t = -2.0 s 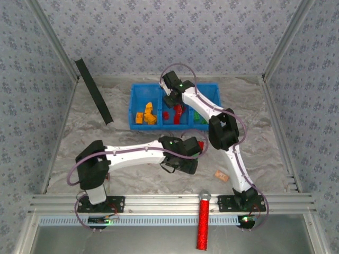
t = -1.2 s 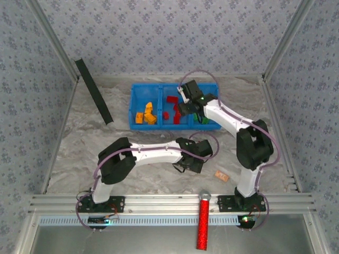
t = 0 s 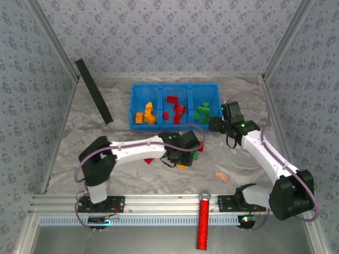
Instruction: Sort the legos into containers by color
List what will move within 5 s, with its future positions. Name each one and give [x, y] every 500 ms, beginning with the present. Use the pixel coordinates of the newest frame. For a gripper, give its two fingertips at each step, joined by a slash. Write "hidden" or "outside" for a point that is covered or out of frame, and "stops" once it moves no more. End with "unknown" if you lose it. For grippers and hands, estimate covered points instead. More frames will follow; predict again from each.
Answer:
yellow lego brick: [182, 166] [155, 121] [150, 113] [146, 109] stops
small red lego brick: [200, 146] [200, 146] [202, 146] [203, 146] [204, 142] [206, 136] hidden hidden hidden [174, 117] [174, 117]
robot's left gripper: [180, 160]/[188, 161] [153, 116]/[161, 115] [137, 103]/[144, 102] [142, 101]/[149, 100] [142, 108]/[149, 107] [139, 107]/[151, 106] [130, 100]/[145, 98] [119, 134]/[135, 132] [129, 152]/[146, 152] [138, 156]/[154, 159] [141, 158]/[155, 161]
robot's right gripper: [213, 123]/[228, 125] [206, 132]/[218, 135] [197, 142]/[208, 144] [199, 143]/[206, 144] [203, 144]/[208, 145] [199, 123]/[205, 123] [179, 109]/[184, 107] [171, 114]/[176, 112] [169, 116]/[176, 113] [171, 117]/[180, 113] [180, 120]/[191, 115]

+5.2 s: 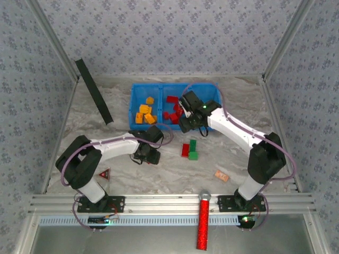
red rectangular lego brick: [150, 157] hidden hidden hidden hidden [168, 111] stops
robot's left gripper: [143, 157]/[155, 160] [148, 157]/[153, 158] [165, 126]/[170, 127] [170, 110]/[175, 111] [171, 111]/[175, 112] [170, 110]/[180, 112] [171, 100]/[182, 102] [169, 95]/[180, 97] [152, 121]/[163, 124] [152, 145]/[163, 149] [162, 154]/[173, 159]
robot's right gripper: [185, 126]/[196, 122] [199, 145]/[211, 142] [198, 153]/[212, 153] [194, 152]/[208, 153] [190, 153]/[204, 153] [190, 154]/[203, 155] [190, 156]/[201, 156] [190, 156]/[197, 156] [206, 141]/[214, 141] [209, 120]/[215, 120] [203, 116]/[209, 116]

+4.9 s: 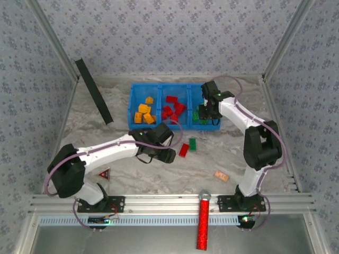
robot's left gripper: [160, 153]/[171, 157] [168, 155]/[179, 159] [176, 152]/[187, 156] [180, 152]/[188, 155] [178, 155]/[183, 157] [176, 127]/[181, 129] [172, 99]/[177, 100] [175, 94]/[180, 95] [172, 100]/[181, 101] [171, 99]/[181, 101] [166, 92]/[178, 94]
robot's right gripper: [203, 116]/[210, 116] [200, 117]/[210, 116] [199, 110]/[211, 110] [202, 118]/[215, 117] [202, 131]/[215, 130] [196, 141]/[208, 140] [194, 147]/[206, 145] [192, 147]/[205, 144] [191, 149]/[204, 147] [190, 150]/[202, 148] [191, 149]/[197, 148]

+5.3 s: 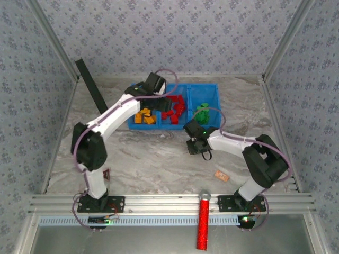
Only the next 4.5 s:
yellow lego brick: [144, 109] [144, 109] [144, 109] [144, 109] [144, 109] [144, 109] [144, 109] [144, 109] [140, 107] [137, 106]
robot's left gripper: [155, 104]/[167, 106] [124, 123]/[140, 125] [105, 133]/[126, 134] [103, 137]/[125, 138] [98, 134]/[120, 133] [88, 132]/[107, 129] [91, 126]/[109, 123] [94, 122]/[112, 120] stops
robot's right gripper: [193, 149]/[198, 148] [204, 125]/[209, 124] [201, 105]/[206, 104] [199, 106]/[207, 105] [198, 98]/[216, 96] [217, 119]/[237, 120] [222, 121]/[241, 124] [228, 122]/[247, 124] [227, 121]/[245, 121] [226, 121]/[244, 121]

